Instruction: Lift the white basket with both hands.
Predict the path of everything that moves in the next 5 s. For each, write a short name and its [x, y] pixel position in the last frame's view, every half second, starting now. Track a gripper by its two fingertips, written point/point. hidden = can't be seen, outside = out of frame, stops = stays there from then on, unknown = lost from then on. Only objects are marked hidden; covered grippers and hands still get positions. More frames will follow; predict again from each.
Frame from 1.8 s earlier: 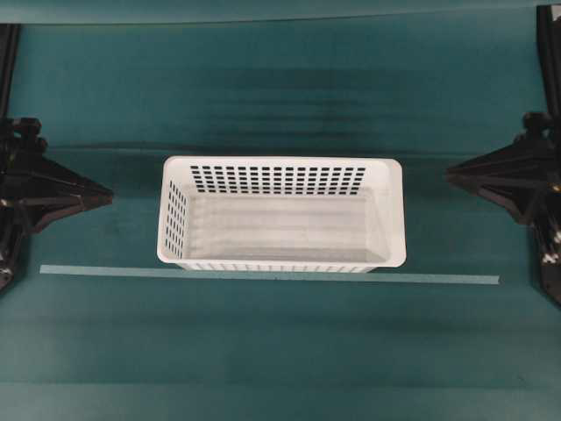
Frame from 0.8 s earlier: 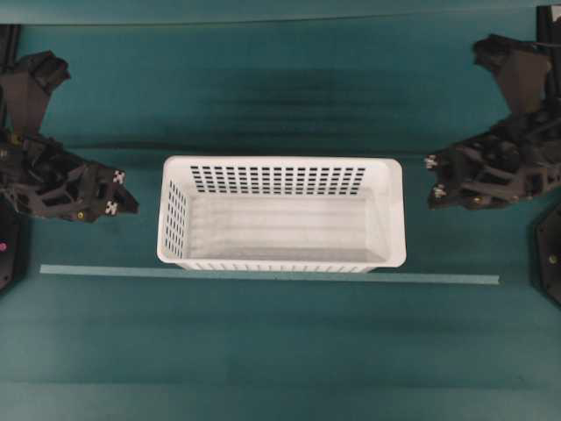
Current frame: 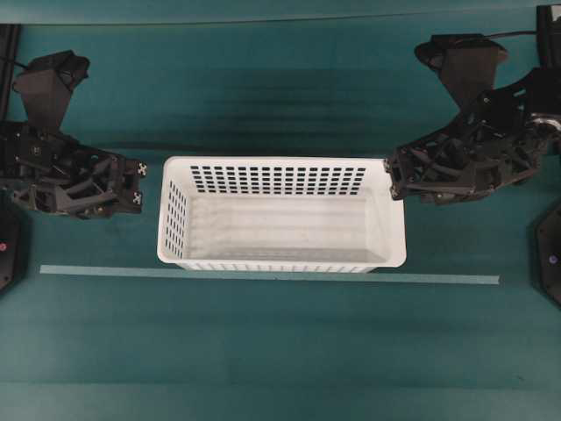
white perforated plastic basket: [281, 214] [281, 214] [281, 214] [281, 214] [281, 214] [281, 214] [281, 214] [284, 208] [287, 188] [288, 162] [297, 133]
robot's left gripper: [147, 204]/[147, 204] [136, 202]/[165, 205] [146, 205]/[198, 210] [160, 214]/[212, 221] [168, 220]/[219, 227] [174, 221]/[218, 227] [192, 223]/[198, 224] [196, 220]/[202, 221] [189, 200]/[196, 201] [178, 173]/[185, 174] [165, 142]/[174, 143]
robot's right gripper: [414, 197]/[418, 196] [387, 204]/[428, 198] [363, 207]/[417, 204] [353, 224]/[406, 221] [350, 227]/[401, 225] [347, 226]/[394, 224] [367, 224]/[378, 224] [368, 222]/[380, 222] [380, 203]/[392, 203] [391, 187]/[404, 187] [415, 164]/[429, 165]

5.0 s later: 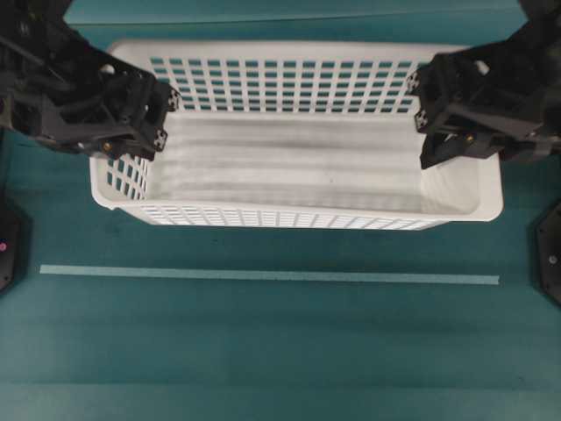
white perforated plastic basket: [296, 134] [311, 99] [310, 85] [312, 84] [310, 133] [294, 186] [286, 214] [285, 223] stops
robot's left gripper: [166, 143]/[174, 144] [165, 110]/[175, 112] [156, 89]/[166, 91] [157, 93]/[167, 96] [175, 142]/[183, 145] [179, 192]/[186, 194] [187, 214]/[193, 216] [189, 226]/[194, 228] [188, 230]/[193, 232] [186, 231]/[192, 233] [193, 231]/[198, 233]
robot's right gripper: [414, 165]/[429, 166] [445, 143]/[461, 144] [451, 126]/[468, 128] [453, 128]/[470, 130] [436, 180]/[452, 179] [398, 213]/[411, 213] [381, 235]/[392, 234] [372, 240]/[382, 239] [368, 239]/[378, 238] [366, 239]/[376, 239] [361, 239]/[374, 238]

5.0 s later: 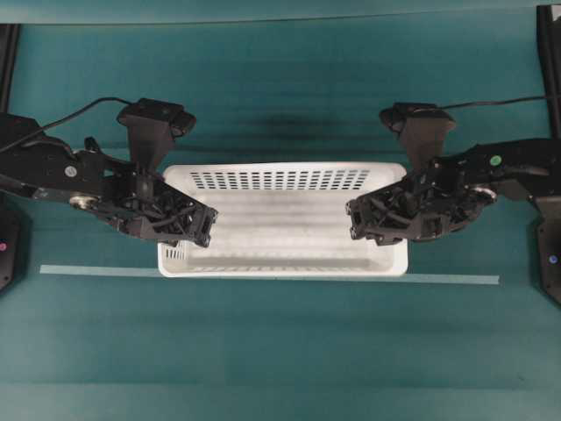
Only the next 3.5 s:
robot's left gripper: [193, 231]/[198, 233] [171, 226]/[220, 244] [170, 219]/[217, 239] [161, 204]/[205, 226] [138, 178]/[160, 216] [114, 155]/[113, 214] [83, 145]/[70, 216] [80, 147]/[66, 219]
robot's right gripper: [359, 239]/[377, 237] [343, 234]/[390, 225] [348, 217]/[394, 209] [363, 188]/[405, 183] [402, 184]/[420, 151] [478, 180]/[471, 113] [531, 182]/[517, 105] [533, 184]/[519, 108]

